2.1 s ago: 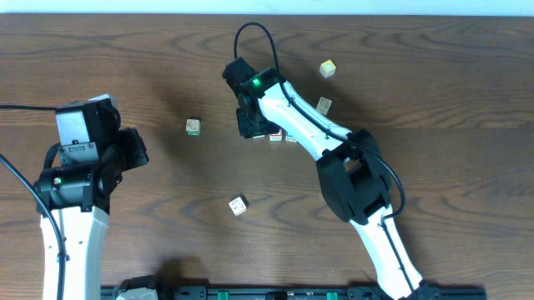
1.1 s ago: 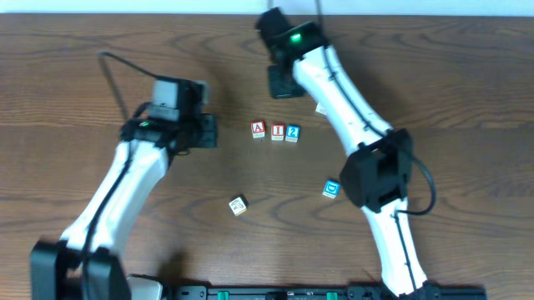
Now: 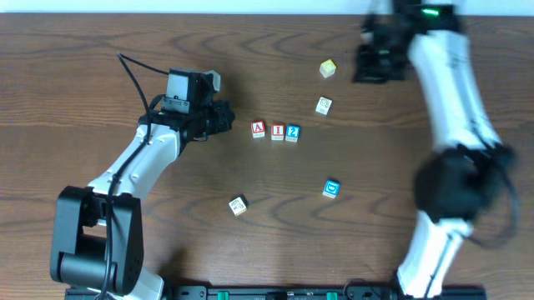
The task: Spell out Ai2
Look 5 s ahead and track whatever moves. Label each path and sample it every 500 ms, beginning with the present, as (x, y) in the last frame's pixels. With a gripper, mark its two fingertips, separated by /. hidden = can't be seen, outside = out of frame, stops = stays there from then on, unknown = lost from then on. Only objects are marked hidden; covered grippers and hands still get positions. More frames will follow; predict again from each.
robot's left gripper: (233, 116)/(233, 116) (225, 116)/(225, 116) (232, 115)/(232, 115) (245, 122)/(246, 122) (244, 130)/(245, 130) (245, 127)/(246, 127) (249, 126)/(249, 126) (254, 127)/(255, 127) stops
robot's right gripper: (355, 79)/(355, 79) (320, 119)/(320, 119) (304, 135)/(304, 135) (305, 141)/(305, 141) (304, 141)/(304, 141) (301, 138)/(301, 138) (300, 138)/(300, 138) (301, 139)/(301, 139) (299, 137)/(299, 137) (299, 136)/(299, 136) (310, 135)/(310, 135)

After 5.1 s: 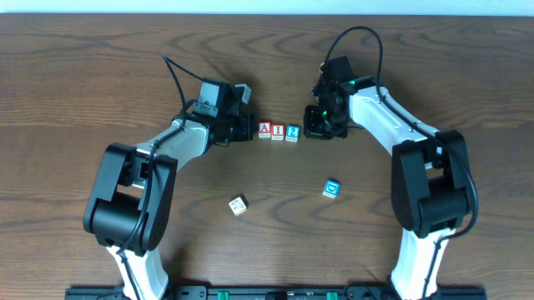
robot's left gripper: (257, 127)/(257, 127) (257, 128)/(257, 128) (257, 128)/(258, 128) (257, 130)/(258, 130) (231, 115)/(231, 115) (216, 115)/(217, 115) (213, 209)/(214, 210) (190, 203)/(231, 222) (168, 195)/(212, 208) (135, 204)/(177, 201) (148, 207)/(187, 206)
robot's right gripper: (309, 135)/(309, 135) (301, 133)/(301, 133) (298, 134)/(298, 134) (298, 132)/(298, 132) (323, 127)/(323, 127) (362, 111)/(362, 111) (374, 208)/(389, 205) (361, 216)/(405, 210) stops

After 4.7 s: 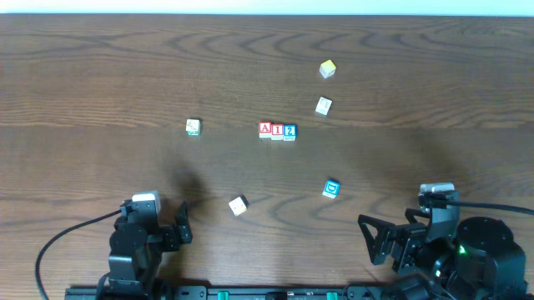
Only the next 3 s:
robot's right gripper: (360, 218)/(403, 213) (360, 218)/(403, 213) (360, 218)/(403, 213) (384, 197)/(434, 192) (367, 208)/(412, 198) (361, 218)/(403, 208) (361, 218)/(403, 208)

